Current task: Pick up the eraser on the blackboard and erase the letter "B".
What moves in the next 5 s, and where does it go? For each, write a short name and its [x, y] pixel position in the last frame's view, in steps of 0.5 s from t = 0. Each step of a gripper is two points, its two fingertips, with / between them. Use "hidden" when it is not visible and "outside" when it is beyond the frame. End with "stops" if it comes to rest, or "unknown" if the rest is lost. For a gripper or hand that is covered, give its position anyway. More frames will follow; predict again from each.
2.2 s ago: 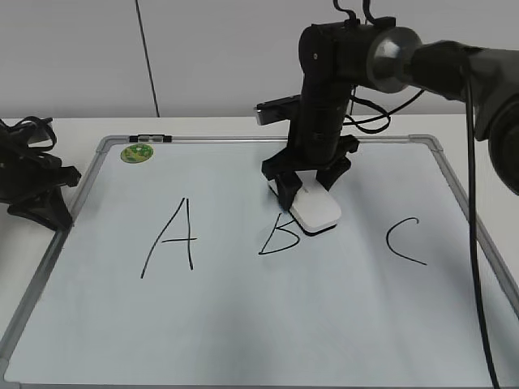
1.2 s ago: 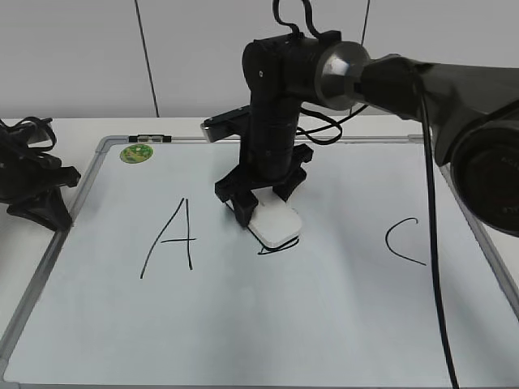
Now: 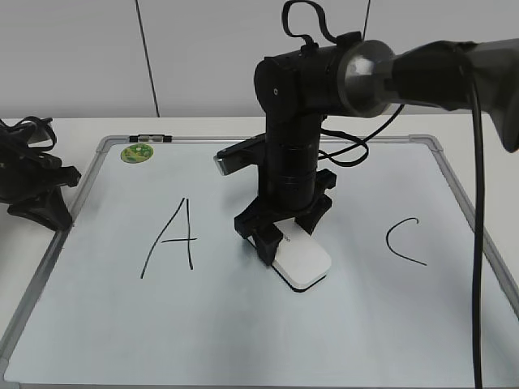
white eraser: [290, 255] [294, 252] [313, 230] [316, 213] [288, 231] [286, 261] [295, 276] [307, 264] [311, 214] [370, 167] [417, 169]
robot's right gripper: [267, 261]/[297, 241] [271, 256]/[300, 235] [300, 231]/[329, 214] [299, 214]/[328, 200] [265, 239]/[292, 219] [260, 267]/[290, 247] [270, 282]/[299, 258] [286, 272]/[313, 247] [282, 214]/[309, 193] [337, 161]/[370, 148] [426, 168]/[464, 164]

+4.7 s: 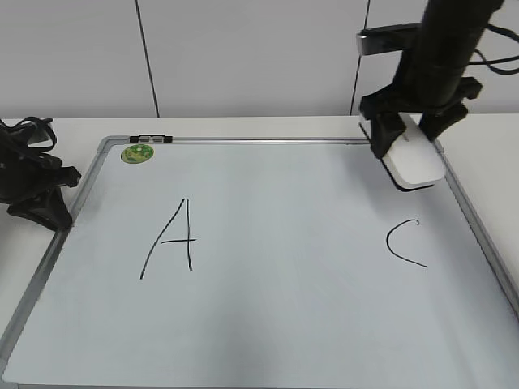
white eraser: [403, 153] [424, 178] [445, 202] [462, 222] [460, 220] [459, 219] stops
robot's left gripper: [94, 212]/[96, 212] [94, 212]/[96, 211] [95, 212]/[97, 212] [95, 212]/[97, 211] [95, 212]/[97, 211] [94, 212]/[97, 212] [91, 212]/[103, 210] [77, 125]/[107, 119] outside outside outside
robot's right gripper: [375, 153]/[411, 144] [442, 194]/[482, 192] [450, 218]/[490, 217] [440, 217]/[477, 216] [439, 218]/[476, 217] [433, 215]/[475, 215] [437, 165]/[479, 163] [451, 110]/[494, 108] outside outside outside

